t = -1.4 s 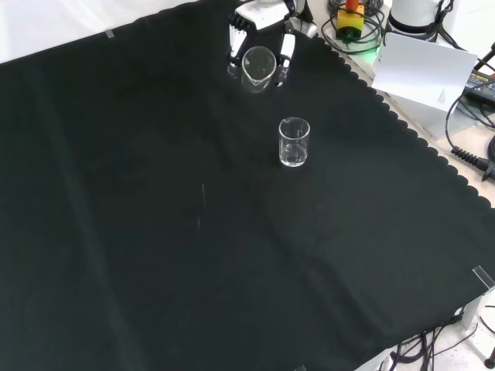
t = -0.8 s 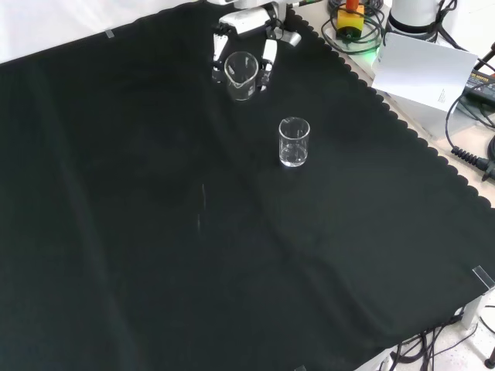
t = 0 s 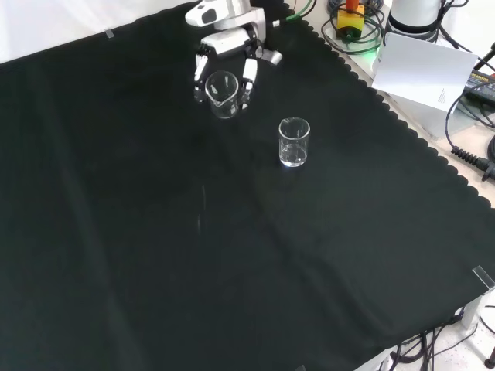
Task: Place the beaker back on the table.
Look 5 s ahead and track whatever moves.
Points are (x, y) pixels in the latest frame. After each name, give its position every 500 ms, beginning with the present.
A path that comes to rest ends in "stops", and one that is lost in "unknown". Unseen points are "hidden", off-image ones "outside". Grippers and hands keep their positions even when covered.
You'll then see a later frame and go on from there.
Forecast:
clear glass beaker: (223, 95) (212, 116) (209, 133) (210, 142) (212, 145) (213, 142) (212, 138) (211, 144) (213, 147) (209, 146) (205, 146)
robot's hand: (221, 104) (212, 124) (207, 144) (210, 153) (212, 155) (215, 152) (211, 145) (212, 152) (213, 156) (214, 156) (202, 146)

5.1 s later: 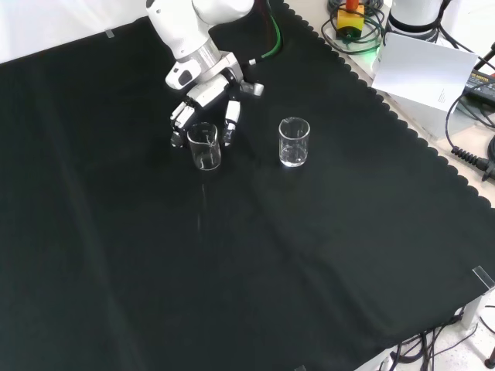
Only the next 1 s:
robot's hand: (201, 144) (197, 125) (196, 83)

